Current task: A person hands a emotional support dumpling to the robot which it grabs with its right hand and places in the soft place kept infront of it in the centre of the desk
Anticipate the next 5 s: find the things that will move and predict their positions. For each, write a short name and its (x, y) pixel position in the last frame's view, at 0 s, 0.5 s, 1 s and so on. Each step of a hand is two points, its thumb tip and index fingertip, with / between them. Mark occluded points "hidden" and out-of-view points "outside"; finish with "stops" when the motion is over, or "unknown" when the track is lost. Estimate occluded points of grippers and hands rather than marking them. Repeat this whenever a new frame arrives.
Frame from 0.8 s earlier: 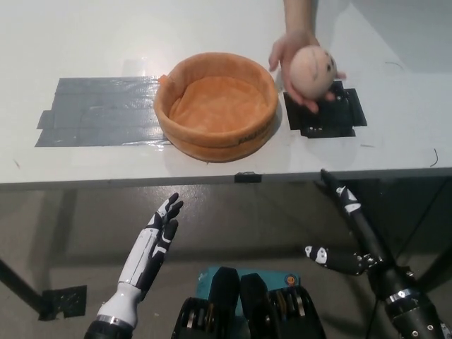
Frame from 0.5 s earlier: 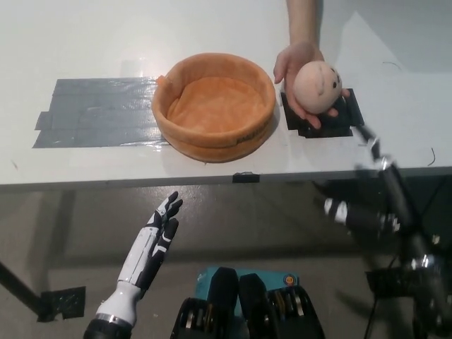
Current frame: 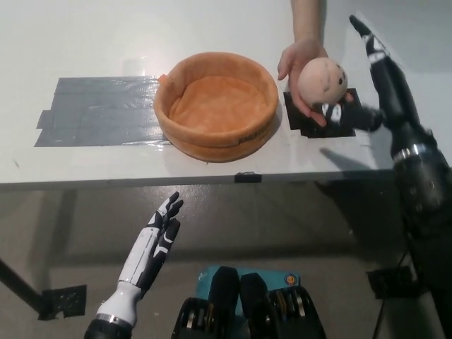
beige plush dumpling: (323, 83) (321, 79) (322, 73) (325, 60) (319, 31) (270, 15) (206, 65) (198, 107) (202, 94) (203, 88) (203, 88)
left white robot hand: (176, 220)/(177, 193) (180, 223)/(180, 194) (182, 224)/(182, 195) (184, 221)/(183, 192) (185, 218)/(185, 189) (186, 217)/(185, 188) (188, 217)/(187, 188) (190, 216)/(190, 187) (191, 215)/(190, 186) (190, 218)/(189, 189) (186, 230)/(185, 201)
right black robot hand: (313, 107)/(351, 16) (305, 111)/(335, 32) (304, 104)/(325, 41) (306, 78)/(328, 33) (294, 38)/(321, 12) (243, 22)/(271, 2) (186, 69)/(211, 14) (188, 100)/(207, 24) (214, 81)/(249, 7) (266, 145)/(311, 66) (293, 237)/(328, 157)
human hand: (280, 78)/(309, 116) (277, 75)/(302, 120) (276, 68)/(299, 118) (274, 45)/(295, 94) (270, 20)/(286, 70) outside outside outside outside outside outside

